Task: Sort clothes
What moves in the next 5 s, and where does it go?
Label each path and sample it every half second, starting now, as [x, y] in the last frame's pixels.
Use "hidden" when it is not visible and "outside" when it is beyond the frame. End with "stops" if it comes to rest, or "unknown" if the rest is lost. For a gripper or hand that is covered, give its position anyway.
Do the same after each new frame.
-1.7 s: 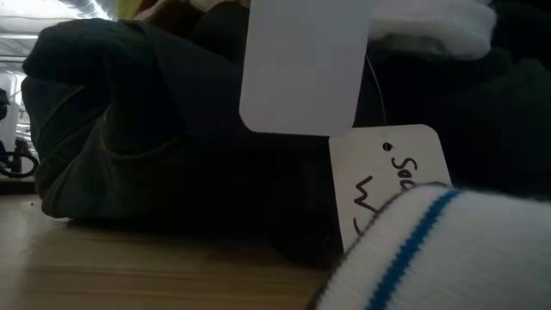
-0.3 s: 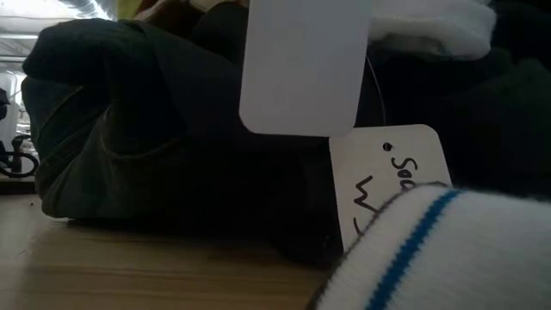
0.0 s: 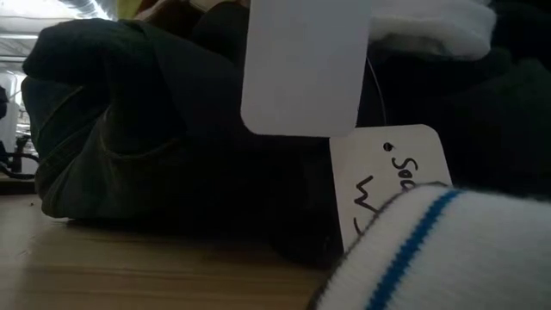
beige and brown sock: [194, 9] [194, 9] [196, 14] [225, 9] [216, 9] [217, 9] [218, 9] [224, 11] stops
white sock with teal and blue stripes: [422, 24] [422, 24] [432, 43] [450, 30] [445, 34] [447, 36] [446, 37] stops

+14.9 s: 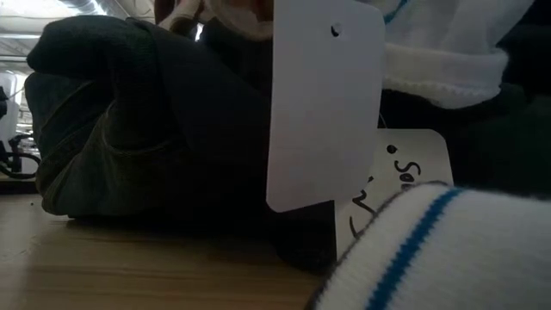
beige and brown sock: [222, 16] [222, 16] [222, 17] [222, 18] [222, 18] [222, 19] [222, 19] [228, 24] [163, 99] [59, 205] [59, 205]
white sock with teal and blue stripes: [437, 47] [437, 47] [435, 49] [433, 50] [431, 51] [430, 52] [430, 52] [428, 52] stops

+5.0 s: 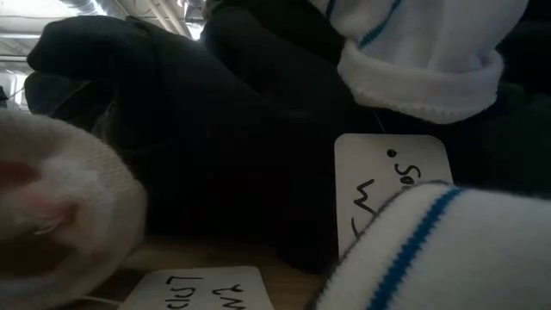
white sock with teal and blue stripes: [424, 53] [424, 53] [424, 53] [422, 53] [420, 51] [403, 54] [327, 100] [224, 181] stops

